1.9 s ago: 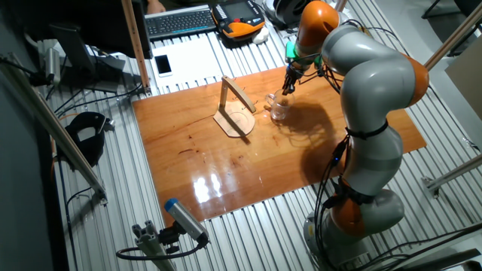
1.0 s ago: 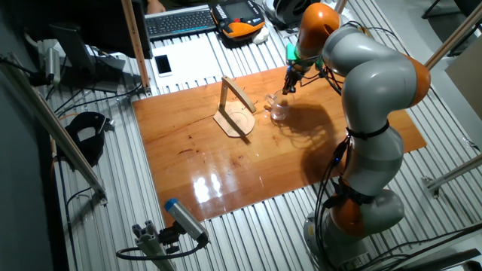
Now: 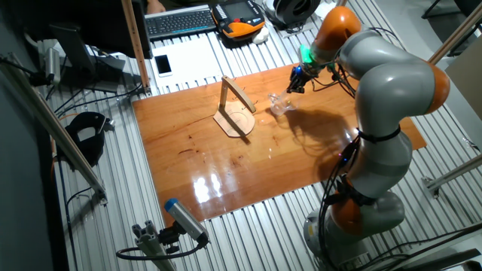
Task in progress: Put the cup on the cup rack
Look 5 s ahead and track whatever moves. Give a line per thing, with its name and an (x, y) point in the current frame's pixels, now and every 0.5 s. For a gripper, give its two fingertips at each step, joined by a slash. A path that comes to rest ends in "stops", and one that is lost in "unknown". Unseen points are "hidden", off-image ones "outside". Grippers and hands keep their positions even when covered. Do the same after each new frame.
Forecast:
clear glass mug: (282, 103) (277, 101) (273, 100) (269, 99) (266, 98) (265, 97) (263, 94) (262, 93) (260, 93) stops
gripper: (288, 90)/(288, 91) (284, 88)/(284, 89) (279, 87)/(279, 88) (277, 86)/(277, 87) (274, 85)/(274, 86) (272, 85)/(272, 86) (270, 82)/(270, 83) (269, 81)/(269, 82) stops

